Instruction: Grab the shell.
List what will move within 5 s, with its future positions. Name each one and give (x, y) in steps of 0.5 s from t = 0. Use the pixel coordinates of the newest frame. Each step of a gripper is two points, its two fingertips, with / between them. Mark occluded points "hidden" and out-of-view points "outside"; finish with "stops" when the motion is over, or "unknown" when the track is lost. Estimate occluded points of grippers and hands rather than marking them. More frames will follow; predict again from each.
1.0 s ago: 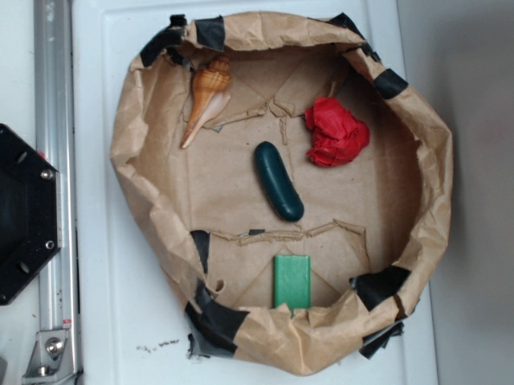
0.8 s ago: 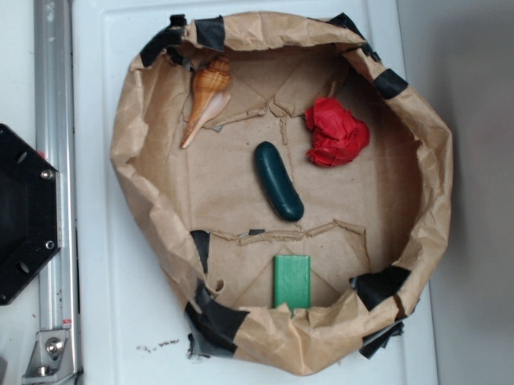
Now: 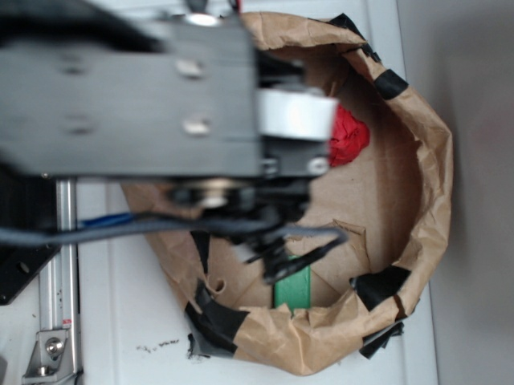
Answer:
orange spiral seashell: hidden hidden (208, 95) hidden hidden hidden hidden (240, 103) (241, 114) (242, 128) (243, 136)
black robot gripper: (269, 253)/(217, 136) (270, 205)/(219, 106) (258, 156)/(209, 74) (247, 151)/(206, 74) (235, 146)/(203, 73) (229, 142)/(203, 73) (244, 144)/(218, 72) (259, 146)/(233, 72) (262, 151)/(238, 78) (262, 155)/(240, 87) (256, 162)/(240, 96)

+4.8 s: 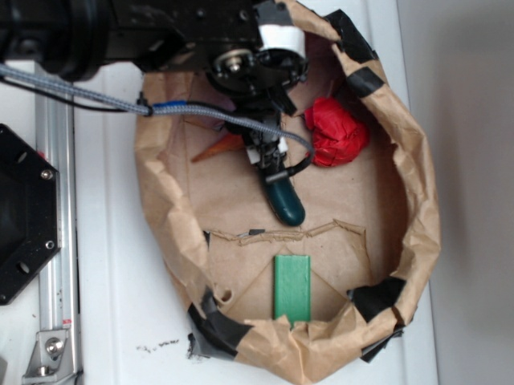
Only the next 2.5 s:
orange spiral seashell: (243, 136) hidden hidden hidden hidden (225, 140)
black robot gripper: (262, 158)/(242, 92) (247, 168)/(237, 102) (232, 177)/(233, 111) (226, 181)/(230, 121) (235, 173)/(229, 124) (242, 167)/(230, 122)

